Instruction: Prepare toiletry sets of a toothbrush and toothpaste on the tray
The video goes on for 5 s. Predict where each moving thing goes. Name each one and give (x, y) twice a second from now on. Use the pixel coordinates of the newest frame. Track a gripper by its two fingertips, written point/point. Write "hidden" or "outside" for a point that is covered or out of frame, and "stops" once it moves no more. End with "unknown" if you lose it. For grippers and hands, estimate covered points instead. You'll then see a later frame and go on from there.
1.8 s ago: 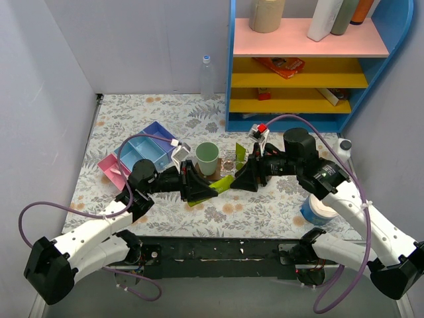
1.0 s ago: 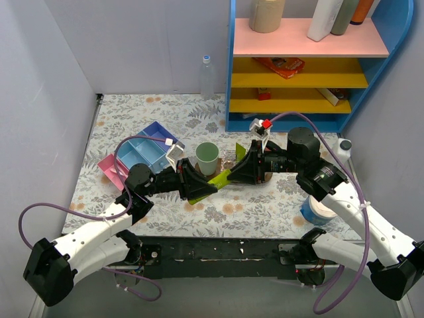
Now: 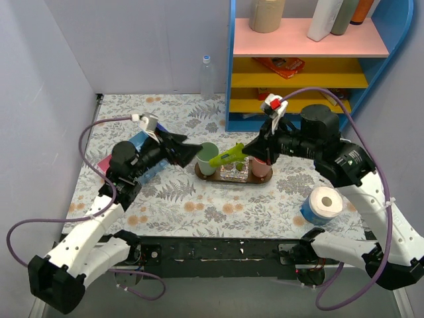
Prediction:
green toothpaste tube: (229, 156) (236, 148) (239, 147) (236, 146) (234, 147) (231, 148) (230, 152) stops
robot's left gripper: (187, 137)/(202, 146) (138, 128)/(161, 127) (134, 130)/(158, 128) (133, 131)/(158, 129) (134, 133)/(158, 130) (134, 133)/(158, 131) (135, 134)/(159, 132) (135, 134)/(159, 132) stops
robot's right gripper: (242, 149)/(242, 149) (245, 141)/(245, 141) (241, 138)/(241, 138) (237, 137)/(237, 137) (235, 138)/(235, 138) (232, 141)/(232, 141) (230, 144)/(230, 144) (230, 146)/(230, 146) (228, 148)/(231, 145) (222, 152)/(234, 140) (223, 137)/(236, 122)

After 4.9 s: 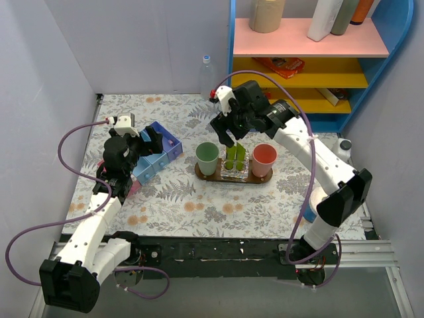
white toothbrush: (122, 174) (122, 174) (122, 174) (122, 174) (122, 174) (122, 173) (122, 169) (128, 155) (139, 142) (160, 133) (161, 139)
robot's left gripper: (137, 135)/(161, 133) (138, 144)/(159, 135) (127, 161)/(142, 150) (126, 176)/(137, 166) (129, 178)/(137, 170) (129, 179)/(136, 173) (130, 174)/(132, 172) (131, 160)/(133, 158) (139, 146)/(142, 143) (159, 136)/(161, 133) (158, 146)/(159, 143)
robot's right gripper: (220, 141)/(234, 127) (251, 119)/(266, 110) (250, 110)/(259, 108) (254, 121)/(262, 120) (253, 124)/(260, 123) (254, 126)/(259, 124) (256, 125)/(260, 125) (253, 121)/(257, 120) (224, 113)/(230, 110) (185, 136)/(195, 125) (181, 177)/(188, 162)

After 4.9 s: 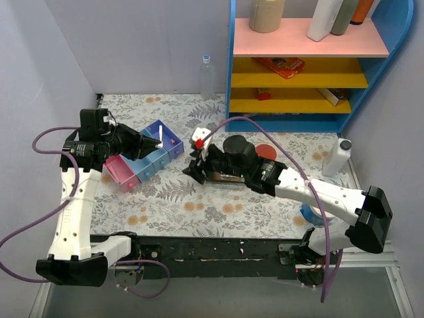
white toothbrush: (160, 136) (163, 146) (168, 153) (168, 157) (168, 159) (172, 157) (239, 146) (248, 151) (251, 156) (249, 158) (239, 159)
robot's left gripper: (159, 145)/(160, 142) (160, 155)/(161, 152) (163, 162)/(164, 159) (164, 165)/(165, 162) (161, 163)/(163, 160) (136, 159)/(152, 140) (124, 155)/(143, 138) (115, 162)/(136, 147) stops
robot's right gripper: (182, 170)/(190, 155) (175, 173)/(181, 160) (168, 173)/(173, 161) (161, 166)/(164, 158) (162, 161)/(162, 161) (166, 158)/(166, 158) (228, 141)/(228, 141) (249, 148)/(249, 148) (247, 156)/(247, 156) (246, 156)/(246, 156) (243, 158)/(243, 158)

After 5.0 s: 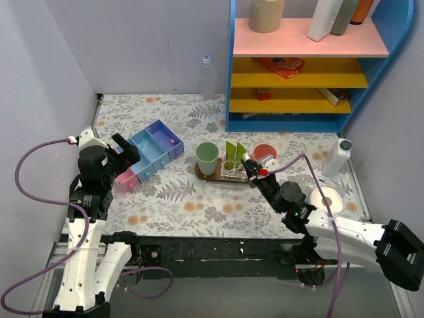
white toothbrush: (238, 159) (235, 160) (234, 160) (233, 161) (234, 164) (237, 168) stops
robot's left gripper: (113, 160)/(135, 146) (111, 160)/(134, 146) (110, 159)/(132, 145) (109, 159)/(132, 145) (109, 159)/(132, 145) (109, 158)/(132, 145) (109, 159)/(132, 145) (113, 171)/(135, 156) (114, 180)/(127, 171) (114, 181)/(122, 175) (116, 183)/(122, 178)
robot's right gripper: (243, 158)/(243, 158) (240, 159)/(240, 159) (237, 161)/(237, 161) (237, 163)/(238, 162) (234, 166)/(243, 159) (234, 169)/(247, 159) (230, 169)/(246, 156) (239, 156)/(256, 144) (242, 158)/(259, 147) stops

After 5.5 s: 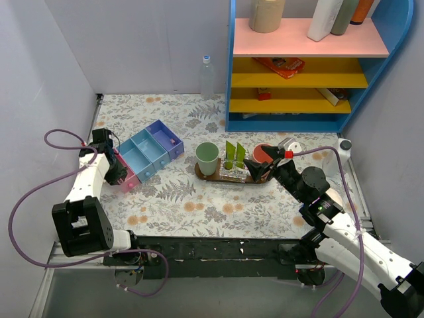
pink toothbrush: (117, 172) hidden hidden (109, 146) (117, 135) (142, 134) (160, 143) (169, 148) (171, 149) (173, 151) (174, 158)
robot's left gripper: (118, 183)/(122, 180) (120, 182)/(122, 181) (117, 173)/(119, 171) (115, 163)/(117, 161) (123, 150)/(125, 148) (144, 152)/(146, 150) (157, 160)/(159, 158) (163, 165)/(164, 163) stops
robot's right gripper: (245, 158)/(261, 146) (245, 158)/(262, 146) (247, 151)/(264, 139) (246, 151)/(261, 139) (237, 154)/(249, 142) (211, 164)/(220, 148) (194, 178)/(201, 158) (178, 182)/(182, 165) (162, 173)/(165, 160) (163, 165)/(164, 159) (162, 164)/(162, 164)

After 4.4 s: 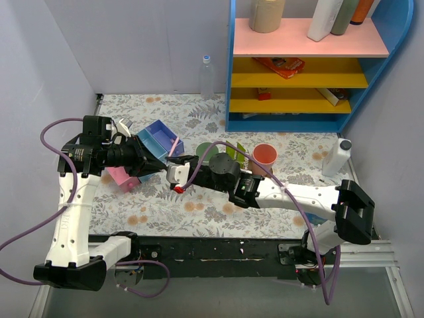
pink toothbrush: (173, 150) (174, 158) (174, 158) (192, 157) (210, 155) (219, 157) (218, 161) (219, 162) (222, 163) (225, 163) (226, 163)
robot's left gripper: (164, 168)/(166, 166) (162, 167)/(164, 165) (150, 166)/(168, 150) (129, 147)/(146, 131) (111, 156)/(135, 145) (105, 154)/(130, 143) (104, 153)/(129, 143) (106, 153)/(130, 143) stops
robot's right gripper: (163, 166)/(164, 158) (162, 164)/(162, 164) (163, 162)/(163, 162) (192, 153)/(192, 153) (222, 151)/(222, 151) (217, 158)/(217, 158) (214, 160)/(214, 160) (215, 164)/(215, 164) (216, 165)/(216, 165) (221, 163)/(221, 163) (220, 163)/(220, 163)

